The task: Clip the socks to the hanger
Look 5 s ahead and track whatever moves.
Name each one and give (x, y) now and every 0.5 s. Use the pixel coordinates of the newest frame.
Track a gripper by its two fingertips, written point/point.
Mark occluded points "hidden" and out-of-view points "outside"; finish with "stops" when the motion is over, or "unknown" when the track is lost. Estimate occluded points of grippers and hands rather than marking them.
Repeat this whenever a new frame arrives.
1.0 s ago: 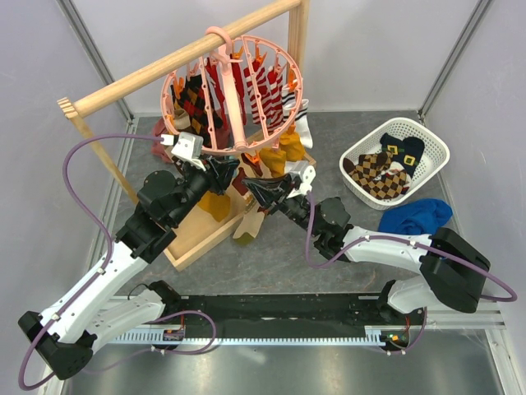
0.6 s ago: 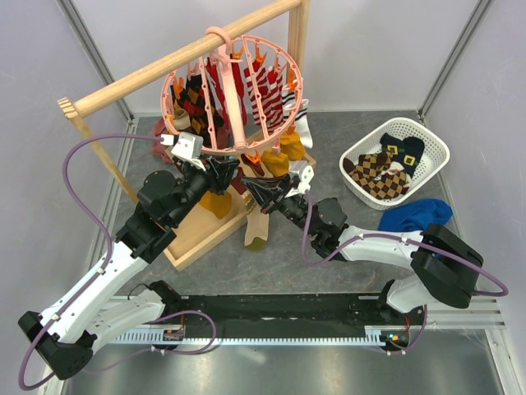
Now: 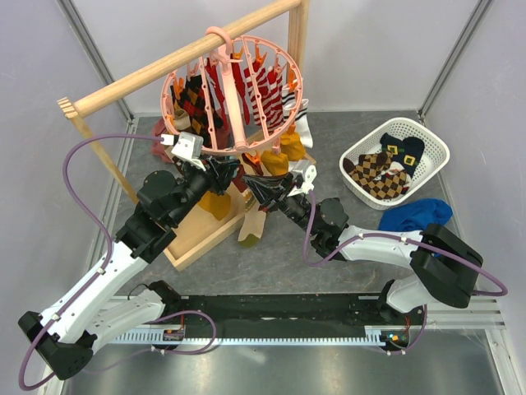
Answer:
beige sock with olive toe: (252, 213) (253, 212) (251, 211) (251, 208) (255, 207) (248, 207) (238, 206) (232, 204) stops
teal clip: (231, 160) (232, 160) (230, 159) (230, 159) (230, 159) (227, 161) (221, 164) (218, 163) stops
robot's left gripper: (232, 158)/(238, 160) (233, 158)/(239, 160) (232, 158)/(238, 160) (231, 158)/(238, 160) (232, 158)/(239, 160) (229, 159)/(239, 162) (216, 162)/(238, 170) (191, 170)/(214, 182) (147, 195)/(172, 202) (126, 219)/(151, 224) (131, 222)/(158, 225)
robot's right gripper: (243, 176)/(243, 176) (244, 174)/(244, 174) (239, 174)/(239, 174) (240, 171)/(240, 171) (243, 167)/(243, 167) (241, 169)/(241, 169) (236, 171)/(240, 166) (234, 179)/(246, 158) (284, 181)/(309, 159) (370, 189)/(402, 187) (377, 197)/(410, 197)

